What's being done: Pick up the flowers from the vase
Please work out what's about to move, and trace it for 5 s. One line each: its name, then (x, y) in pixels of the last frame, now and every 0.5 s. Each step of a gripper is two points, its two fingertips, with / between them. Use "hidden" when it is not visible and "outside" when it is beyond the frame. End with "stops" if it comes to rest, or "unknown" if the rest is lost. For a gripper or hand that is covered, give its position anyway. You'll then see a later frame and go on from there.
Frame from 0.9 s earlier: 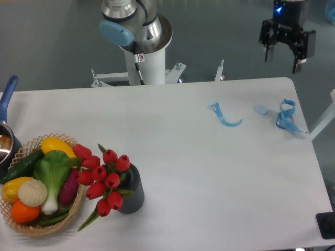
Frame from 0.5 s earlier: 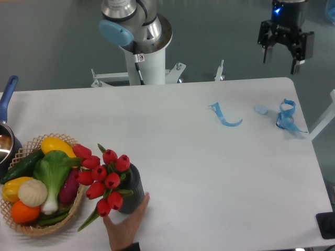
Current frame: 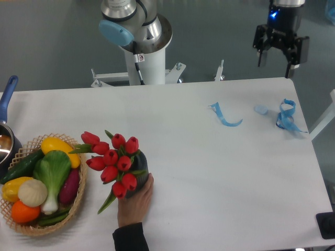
red tulip bouquet: (113, 163) (113, 163) (113, 163) (113, 163) (113, 163) (113, 163) (113, 163) (113, 161) (114, 156) (114, 152) (118, 138)
gripper: (289, 75)/(264, 65) (263, 93)/(233, 82) (217, 120)/(189, 104) (183, 141)/(158, 121) (146, 162)/(125, 138) (135, 172)/(116, 147) (129, 177)/(111, 152) (125, 173)/(116, 161) (127, 172)/(118, 162) (121, 163)/(110, 152) (122, 157)/(109, 146)

